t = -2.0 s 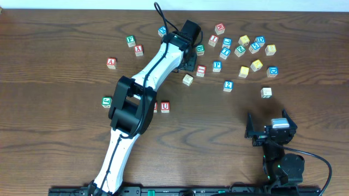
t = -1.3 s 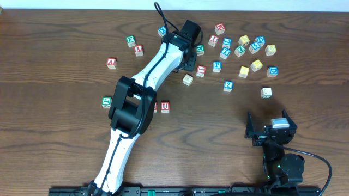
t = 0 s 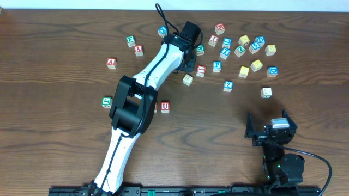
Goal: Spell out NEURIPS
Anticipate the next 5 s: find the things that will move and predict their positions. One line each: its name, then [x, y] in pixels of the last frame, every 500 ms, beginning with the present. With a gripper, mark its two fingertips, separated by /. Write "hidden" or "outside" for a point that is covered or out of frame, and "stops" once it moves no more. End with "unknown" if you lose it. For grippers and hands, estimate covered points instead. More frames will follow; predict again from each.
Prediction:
robot's left gripper: [178, 63]/[186, 66] [178, 64]/[186, 66] [179, 64]/[185, 66] [179, 64]/[185, 66] [177, 53]/[183, 55] [169, 37]/[176, 39] [170, 59]/[178, 61] [171, 95]/[178, 97] [179, 101]/[186, 103] [179, 106]/[185, 107] [178, 107]/[185, 108]

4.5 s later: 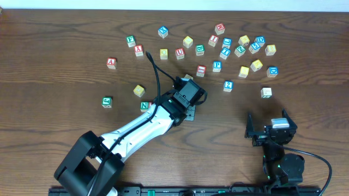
robot's left gripper: [179, 106]/[185, 107] [178, 107]/[185, 108] [176, 110]/[183, 111] [176, 110]/[182, 111] [173, 108]/[179, 108] stops

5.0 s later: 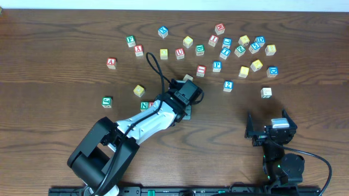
robot's left gripper: [172, 107]/[182, 108] [174, 96]/[185, 98] [158, 79]/[176, 83] [113, 63]/[134, 64] [107, 60]/[129, 64] [107, 61]/[134, 68] [99, 57]/[129, 64] [90, 59]/[118, 63] [92, 61]/[120, 64] stops
robot's right gripper: [250, 113]/[280, 110] [250, 113]/[280, 110] [250, 113]/[280, 110] [250, 113]/[280, 110] [250, 113]/[280, 110] [246, 113]/[276, 108] [249, 98]/[282, 91] [245, 44]/[276, 36] [229, 42]/[256, 35] [218, 56]/[242, 48] [205, 64]/[221, 44]

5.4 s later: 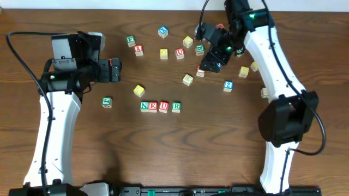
robot's right gripper: [201, 69]/[211, 49] [199, 73]/[206, 53] [197, 74]/[202, 53] [198, 79]/[201, 62] [201, 76]/[204, 62] [201, 76]/[204, 63] [201, 78]/[203, 67] [202, 76]/[203, 70] stops

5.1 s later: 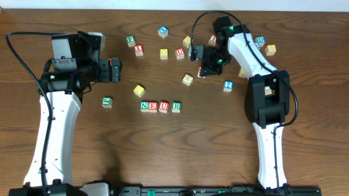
red I block: [202, 72] [203, 72] [205, 71] [206, 65] [206, 57] [205, 52] [203, 49] [206, 42] [206, 67] hidden hidden
robot's right gripper: [203, 75]/[203, 71] [203, 75]/[204, 71] [205, 74]/[206, 70] [206, 66]/[207, 61] [207, 58]/[209, 54] [207, 54]/[210, 51] [203, 51]/[206, 48] [205, 41]/[209, 38] [208, 70]/[213, 68] [199, 90]/[204, 89] [199, 99]/[204, 98]

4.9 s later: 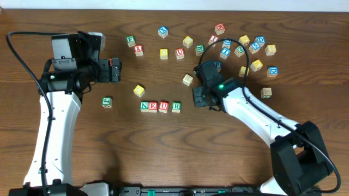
robot's right gripper: [200, 97]/[205, 97] [195, 101]/[200, 101] [198, 106]/[203, 106] [194, 109]/[199, 109] [192, 108]/[197, 108] [188, 109]/[193, 109] [187, 108]/[192, 108] [186, 110]/[191, 109] stops

